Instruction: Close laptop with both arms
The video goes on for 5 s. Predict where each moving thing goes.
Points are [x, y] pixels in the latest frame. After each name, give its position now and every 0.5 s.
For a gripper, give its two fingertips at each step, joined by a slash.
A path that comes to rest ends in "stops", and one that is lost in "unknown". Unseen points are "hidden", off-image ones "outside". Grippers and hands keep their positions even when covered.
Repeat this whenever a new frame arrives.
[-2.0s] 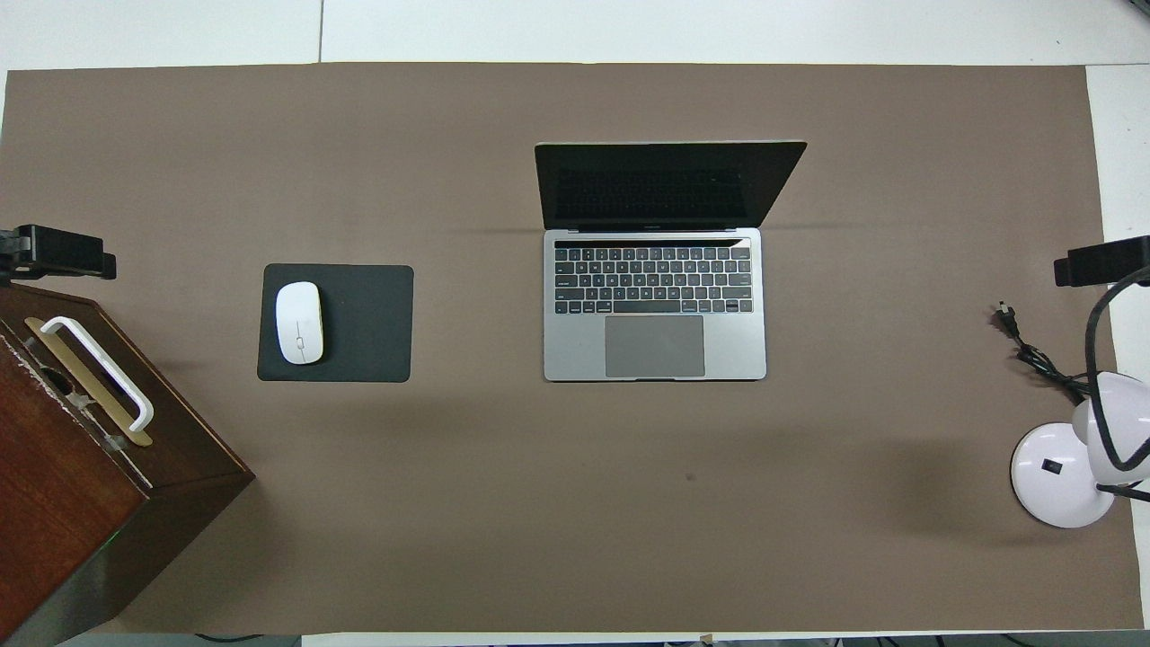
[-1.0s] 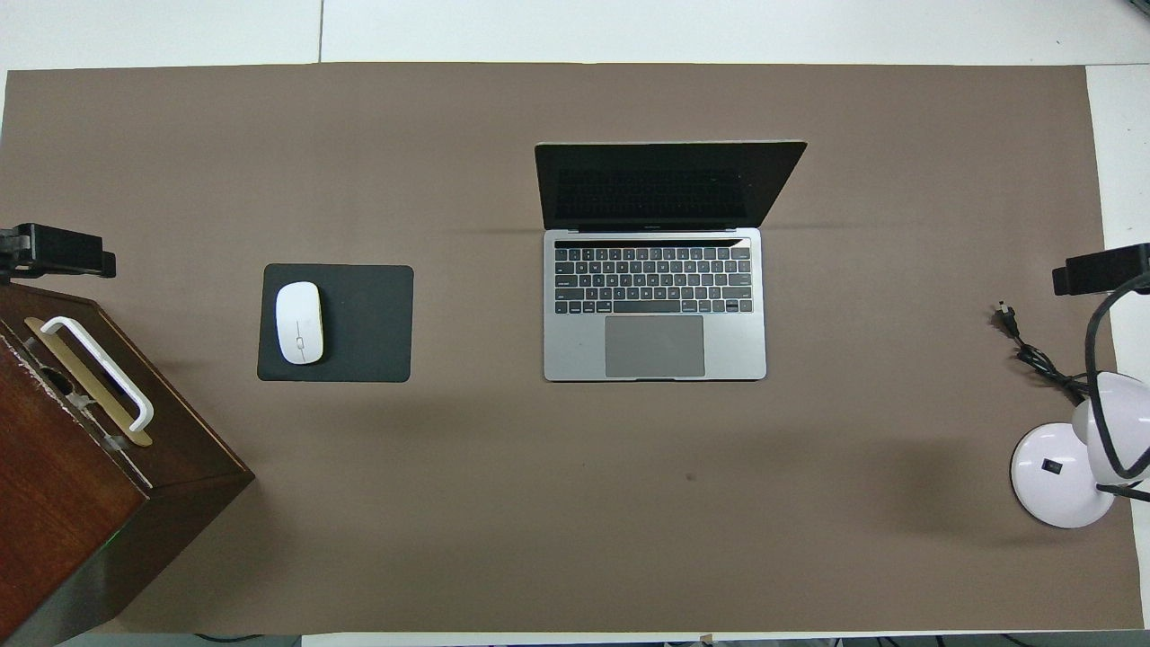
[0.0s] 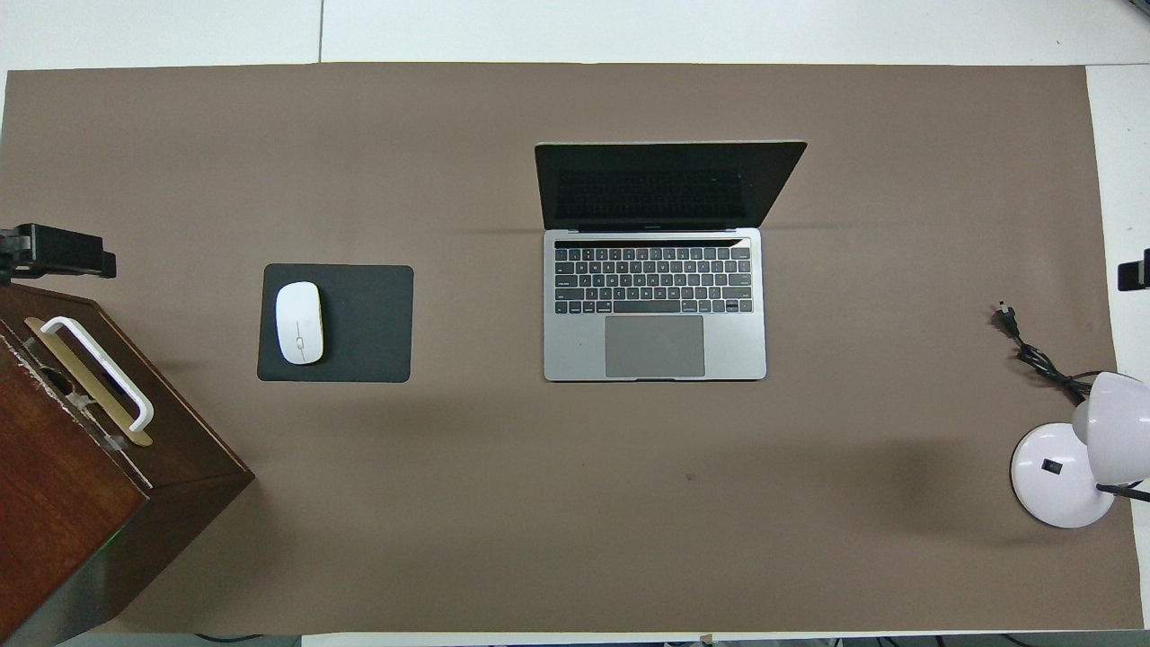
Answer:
robot's left gripper: [102, 264]/[3, 274] [129, 265]/[31, 270] [135, 265]/[37, 270] [116, 260]/[59, 263] [95, 255]/[94, 255] [215, 247]/[215, 247] [349, 303]/[348, 303] [456, 336]/[456, 336] [521, 338]/[520, 338] [537, 336]/[536, 336] [555, 342]/[554, 342]
robot's right gripper: outside/[1129, 276] outside/[1127, 268] outside/[1118, 244] outside/[1112, 230] outside/[1103, 163] outside/[1052, 98] [1088, 34]/[994, 40] [935, 23]/[859, 19] [818, 44]/[765, 39] [734, 58]/[733, 58] [725, 67]/[724, 67]

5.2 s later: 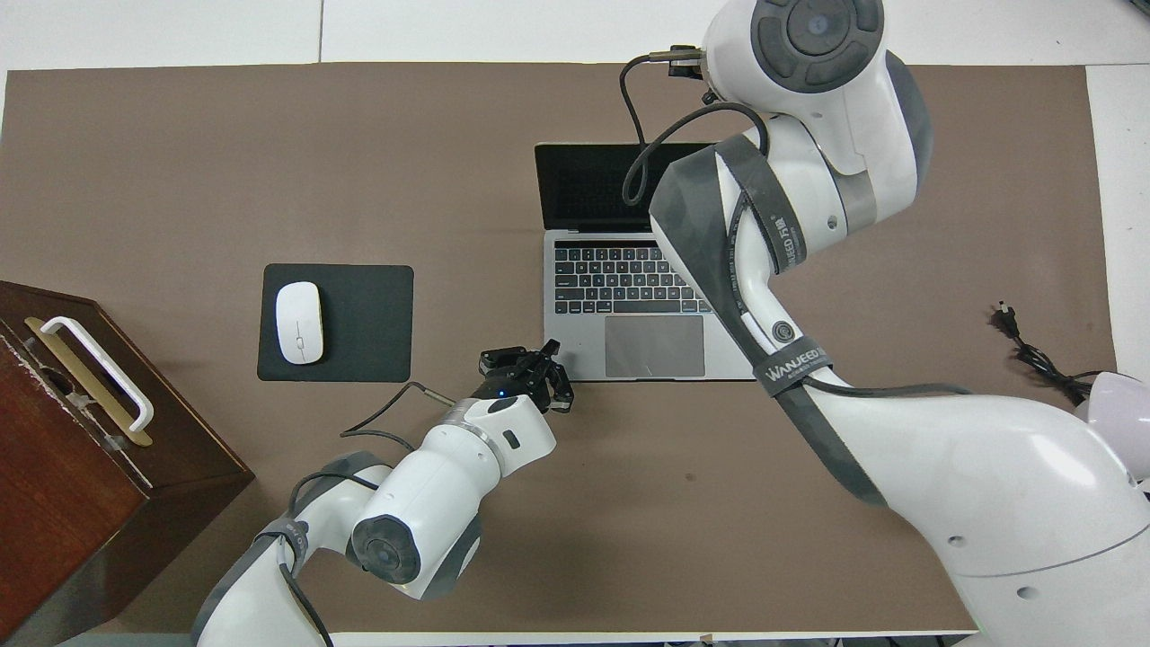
silver laptop: [659, 259] [660, 261] [661, 277] [661, 295] [661, 302] stops
robot's left gripper: [556, 344]/[555, 343] [554, 346]/[554, 346] [554, 347]/[554, 347] [554, 348]/[554, 347] [555, 348]/[554, 347] [555, 348]/[554, 347] [555, 348]/[554, 347] [555, 348]/[554, 347] [555, 348]/[554, 347] [550, 342]/[550, 342] [529, 350]/[529, 350]
robot's right gripper: [706, 83]/[706, 83] [667, 130]/[666, 130] [664, 173]/[663, 173] [669, 217]/[668, 217] [664, 247]/[664, 248] [663, 259]/[662, 259] [662, 263]/[662, 263] [662, 262]/[662, 262] [691, 185]/[690, 185] [826, 115]/[826, 115] [973, 131]/[926, 134]

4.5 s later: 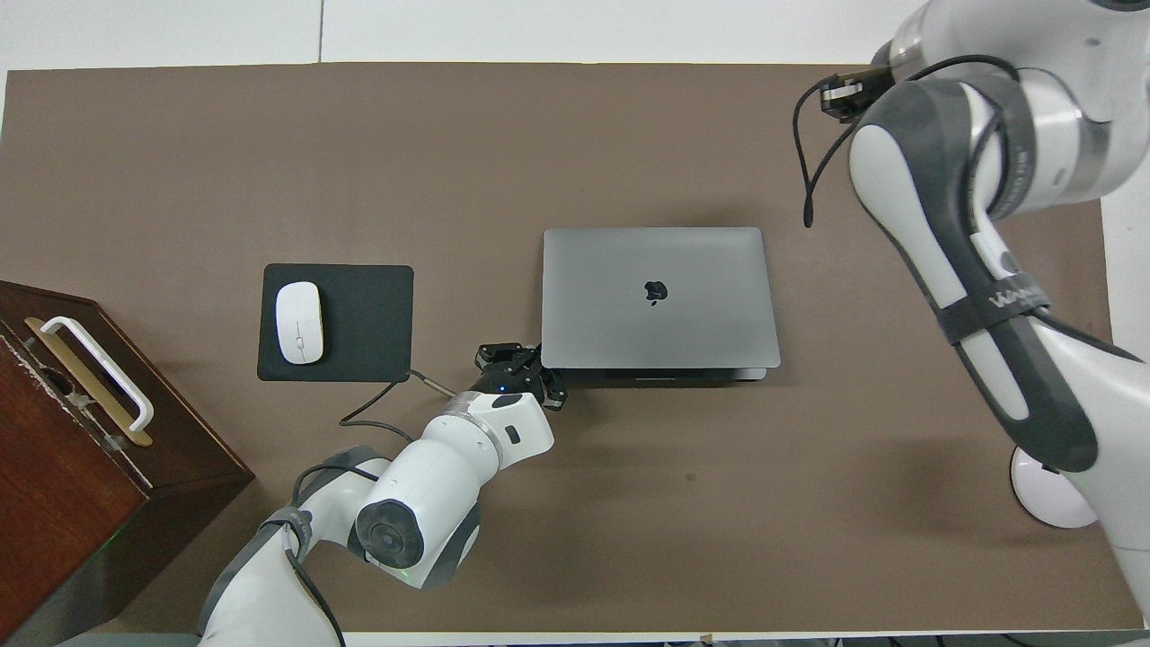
robot's left gripper: [549, 341]/[548, 341] [528, 355]/[527, 355] [492, 391]/[492, 390] [403, 404]/[402, 403] [294, 386]/[286, 383] [203, 368]/[120, 354] [119, 316]/[21, 311] [84, 261]/outside [94, 258]/outside stops
robot's right gripper: [847, 113]/[846, 113] [980, 135]/[926, 140] [1030, 166]/[934, 168] outside/[1064, 188] outside/[1088, 196] outside/[1074, 190] outside/[1079, 189] outside/[1071, 223] outside/[1060, 230] [1146, 254]/[1043, 257] [1117, 272]/[1015, 279]

